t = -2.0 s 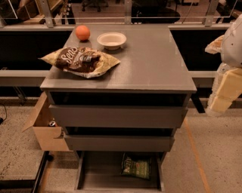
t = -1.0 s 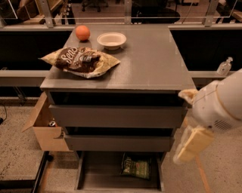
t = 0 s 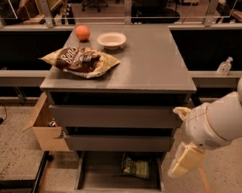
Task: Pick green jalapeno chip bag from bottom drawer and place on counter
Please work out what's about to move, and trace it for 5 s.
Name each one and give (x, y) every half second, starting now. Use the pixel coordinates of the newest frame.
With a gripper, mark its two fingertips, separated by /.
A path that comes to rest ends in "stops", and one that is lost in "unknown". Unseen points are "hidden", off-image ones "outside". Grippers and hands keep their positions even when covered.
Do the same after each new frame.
robot gripper: (174, 110)/(171, 175) (169, 131)/(165, 188) (164, 147)/(161, 191) (163, 153)/(161, 191) (163, 155)/(160, 191) (163, 154)/(158, 191) (161, 155)/(155, 191) (159, 159)/(153, 191) (157, 160)/(151, 191) (154, 159)/(147, 191) (149, 158)/(143, 189)

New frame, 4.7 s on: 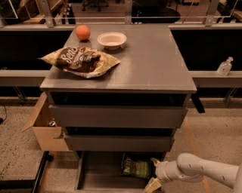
green jalapeno chip bag: (136, 166) (136, 166) (136, 166) (136, 166) (136, 166) (136, 165) (136, 166) (137, 166) (138, 167) (138, 167) (141, 168)
robot gripper: (152, 159)/(145, 191) (149, 157)/(141, 188) (147, 155)/(137, 185) (145, 155)/(134, 183) (143, 155)/(131, 181) (142, 157)/(131, 180) (141, 159)/(133, 176) (140, 162)/(135, 174) (140, 163)/(136, 173) (140, 163)/(136, 173) (143, 164)/(139, 175)

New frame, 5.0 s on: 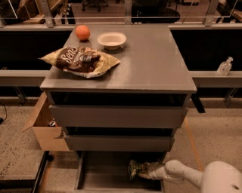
green jalapeno chip bag: (141, 168) (143, 170) (145, 170) (144, 169) (143, 165) (139, 161) (137, 158) (142, 147) (150, 131) (150, 120) (150, 109)
robot gripper: (143, 164)/(139, 175) (147, 164)/(143, 177) (149, 163)/(145, 178) (148, 162)/(145, 176) (147, 158)/(145, 173) (144, 153)/(142, 168) (141, 149)/(141, 165) (147, 139)/(146, 155) (154, 123)/(154, 139) (153, 112)/(156, 129) (152, 101)/(158, 118)

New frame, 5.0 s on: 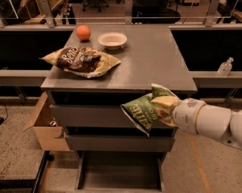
green jalapeno chip bag: (150, 109) (150, 103) (152, 83) (155, 60) (156, 44) (154, 40) (152, 39) (151, 41) (150, 41) (151, 45) (152, 49)
robot gripper: (152, 101)/(158, 118) (152, 95)/(159, 112) (153, 76)/(162, 93) (155, 54)/(164, 70) (155, 39)/(164, 53) (153, 34)/(162, 48) (152, 33)/(161, 46) (150, 34)/(159, 46) (149, 35)/(158, 46) (146, 29)/(161, 51) (142, 23)/(164, 56)

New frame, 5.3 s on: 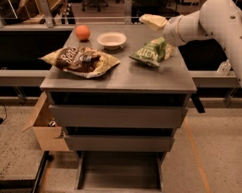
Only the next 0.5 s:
robot gripper: (140, 19)/(166, 59) (149, 19)/(173, 60)

